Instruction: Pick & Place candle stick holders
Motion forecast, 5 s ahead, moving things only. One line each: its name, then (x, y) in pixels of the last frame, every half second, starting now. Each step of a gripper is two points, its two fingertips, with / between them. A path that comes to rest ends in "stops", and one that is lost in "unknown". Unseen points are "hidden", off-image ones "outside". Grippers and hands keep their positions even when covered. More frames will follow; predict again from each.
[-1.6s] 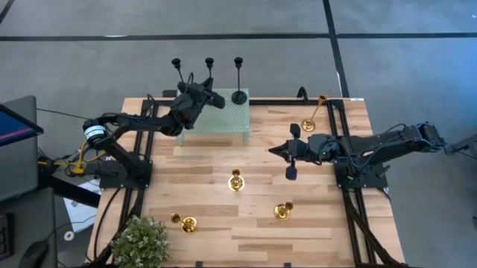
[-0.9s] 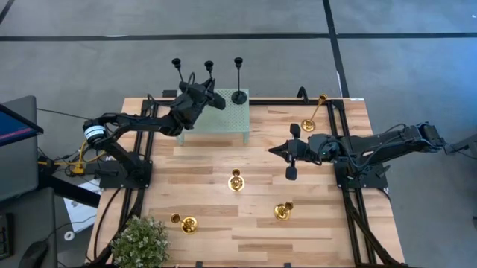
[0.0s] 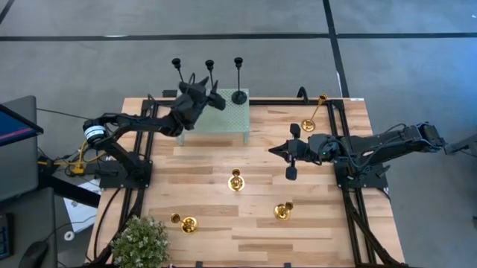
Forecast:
robot's left gripper: (209, 77)/(217, 81) (209, 79)/(218, 83) (206, 83)/(216, 88) (221, 95)/(225, 98) (222, 96)/(222, 97) (227, 99)/(227, 99) (224, 95)/(224, 95) (222, 93)/(222, 93) (220, 91)/(220, 91) stops

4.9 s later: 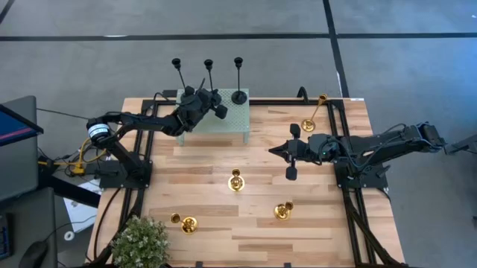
robot's left gripper: (217, 89)/(217, 90) (236, 106)/(236, 106) (222, 139)/(222, 139) (201, 155)/(201, 155) (200, 165)/(200, 165) (196, 161)/(196, 162) (197, 163)/(197, 163) (197, 164)/(197, 164) (197, 164)/(197, 164) (197, 164)/(197, 164) (196, 156)/(196, 157)
robot's right gripper: (269, 151)/(269, 151) (269, 151)/(269, 151) (269, 155)/(269, 155) (275, 150)/(275, 150) (292, 157)/(292, 157) (306, 148)/(306, 148) (309, 141)/(309, 141) (306, 135)/(316, 131) (309, 121)/(321, 120) (311, 113)/(322, 112) (316, 113)/(316, 113)

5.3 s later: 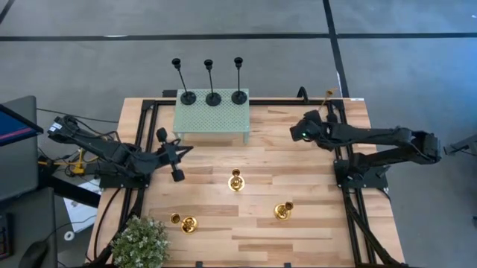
gold candlestick holder: (319, 110) (317, 110) (317, 109) (318, 109) (319, 109) (321, 109) (319, 112) (314, 115) (309, 119) (289, 120) (270, 121)
robot's left gripper: (192, 146)/(192, 146) (189, 142)/(189, 143) (188, 142)/(188, 142) (188, 142)/(188, 142) (188, 142)/(188, 142) (188, 142)/(188, 142) (188, 142)/(188, 142) (185, 137)/(185, 138) (172, 128)/(173, 128) (166, 128)/(166, 128) (175, 134)/(175, 134)
robot's right gripper: (307, 119)/(307, 119) (314, 128)/(314, 128) (318, 126)/(322, 125) (314, 113)/(328, 111) (313, 106)/(327, 106) (317, 106)/(326, 105) (319, 110)/(320, 110) (310, 113)/(310, 113) (305, 117)/(305, 117) (296, 120)/(296, 120) (269, 122)/(269, 122)

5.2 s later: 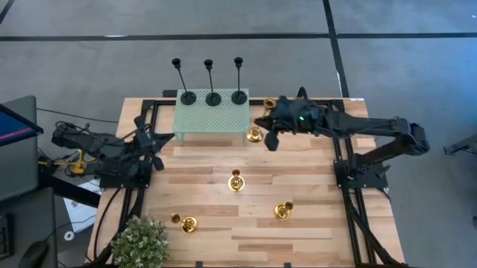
gold candlestick holder: (262, 121) (246, 113) (246, 113) (238, 111) (227, 101) (225, 99) stops
robot's right gripper: (256, 122)/(256, 122) (241, 115)/(241, 115) (240, 115)/(240, 114) (233, 113)/(233, 113) (223, 104)/(223, 104) (219, 102)/(219, 102) (221, 97)/(221, 97) stops

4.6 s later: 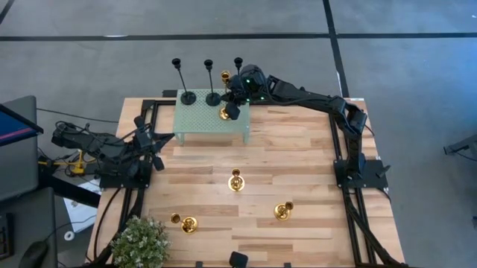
robot's left gripper: (176, 134)/(176, 134) (176, 134)/(176, 134) (176, 134)/(176, 134) (176, 134)/(176, 134) (176, 134)/(176, 134) (176, 134)/(176, 134) (182, 148)/(182, 148) (191, 155)/(191, 156) (183, 190)/(183, 191) (174, 202)/(173, 203) (177, 208)/(176, 208)
robot's right gripper: (222, 98)/(222, 98) (221, 97)/(221, 97) (222, 99)/(222, 98) (220, 100)/(222, 96) (236, 112)/(238, 104) (254, 142)/(255, 136) (264, 138)/(266, 134) (270, 116)/(273, 113) (264, 123)/(266, 119) stops

